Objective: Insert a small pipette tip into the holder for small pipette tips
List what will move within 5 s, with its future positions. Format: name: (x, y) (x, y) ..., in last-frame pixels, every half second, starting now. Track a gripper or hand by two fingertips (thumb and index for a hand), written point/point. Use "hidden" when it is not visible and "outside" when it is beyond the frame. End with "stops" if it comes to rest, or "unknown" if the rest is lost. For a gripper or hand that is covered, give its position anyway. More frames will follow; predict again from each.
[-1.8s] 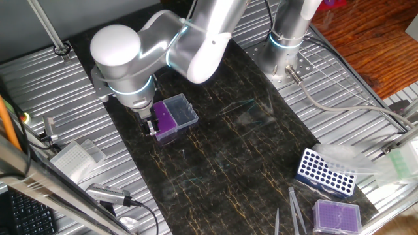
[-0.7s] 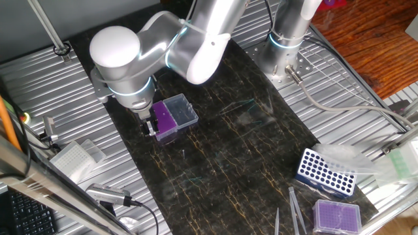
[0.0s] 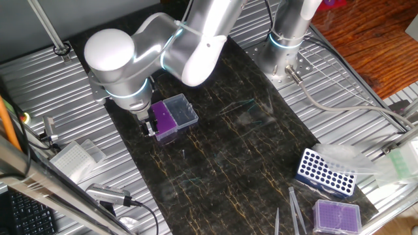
gripper: (153, 129)/(153, 129) (152, 130)/(152, 130) (153, 129)/(153, 129) (154, 131)/(154, 131) (156, 140)/(156, 140) (162, 145)/(162, 145) (162, 147)/(162, 147) (163, 147)/(163, 147) (163, 146)/(163, 146) (164, 146)/(164, 146) (170, 147)/(170, 147)

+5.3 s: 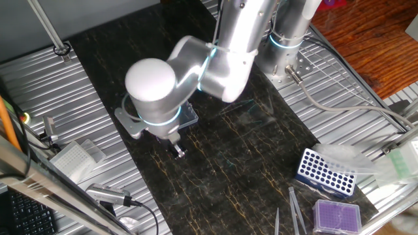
gripper: (174, 152)/(174, 152) (177, 155)/(177, 155) (178, 155)/(178, 155) (183, 155)/(179, 153) (182, 154)/(181, 154) (184, 155)/(179, 153) (185, 149)/(180, 148) stops

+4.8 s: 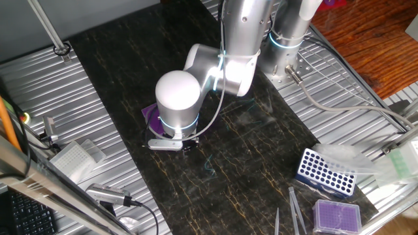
small clear pipette tip: (184, 154) (179, 158) (175, 162) (172, 164) (172, 164) (172, 164) hidden hidden hidden hidden hidden
gripper: (184, 150)/(178, 150) (183, 151)/(178, 151) (183, 150)/(178, 150) (181, 151)/(175, 151) (181, 155)/(175, 153) (176, 161)/(171, 158) (173, 163)/(168, 160) (171, 168)/(166, 165) (169, 169)/(164, 167) stops

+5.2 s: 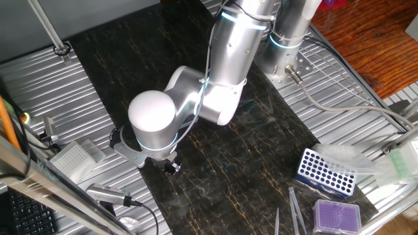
small clear pipette tip: hidden hidden (208, 200) (208, 201) (208, 202) (208, 202) (208, 202) (208, 202) (208, 202) hidden (178, 150)
human hand: outside outside outside outside outside outside (50, 228)/(54, 218) (136, 215)/(140, 205) (201, 199)/(205, 190) (182, 173)/(184, 167) (143, 172)/(146, 166)

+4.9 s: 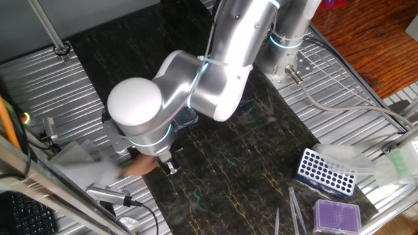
human hand: (157, 166)/(160, 161) (101, 187)/(105, 181) outside outside outside outside outside outside outside outside outside
gripper: (169, 165)/(169, 165) (171, 163)/(171, 163) (176, 156)/(176, 156) (177, 147)/(177, 147) (178, 147)/(178, 147) stops

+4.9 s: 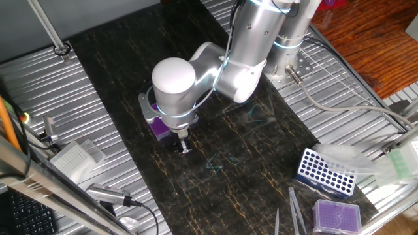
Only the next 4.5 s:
small clear pipette tip: (178, 150) (178, 150) (178, 150) (178, 150) (178, 149) (178, 149) (178, 147) (178, 146) (179, 144) (180, 142)
gripper: (181, 148)/(181, 148) (181, 149)/(180, 147) (182, 151)/(180, 146) (182, 150)/(180, 146) (183, 149)/(182, 146) (182, 147)/(182, 146) (183, 145)/(182, 144) (183, 143)/(183, 142) (184, 141)/(184, 141) (184, 140)/(184, 139)

